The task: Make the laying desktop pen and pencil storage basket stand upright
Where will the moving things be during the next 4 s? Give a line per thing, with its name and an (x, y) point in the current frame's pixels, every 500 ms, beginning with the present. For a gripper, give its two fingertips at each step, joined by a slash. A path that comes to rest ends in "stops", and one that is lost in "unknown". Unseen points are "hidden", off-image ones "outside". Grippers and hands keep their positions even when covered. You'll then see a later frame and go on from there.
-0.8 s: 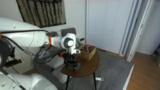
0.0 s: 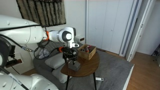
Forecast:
gray pen holder basket: (74, 65) (74, 65) (74, 65) (73, 63) (72, 62) (72, 61) (72, 61) (72, 61) (73, 62)
gripper: (74, 64)/(67, 63) (72, 58)/(66, 58) (76, 59)/(70, 60) (76, 61)/(72, 62) (75, 60)/(74, 60) (74, 60)/(74, 60) (75, 61)/(74, 61) (77, 62)/(74, 60) (77, 54)/(71, 53)

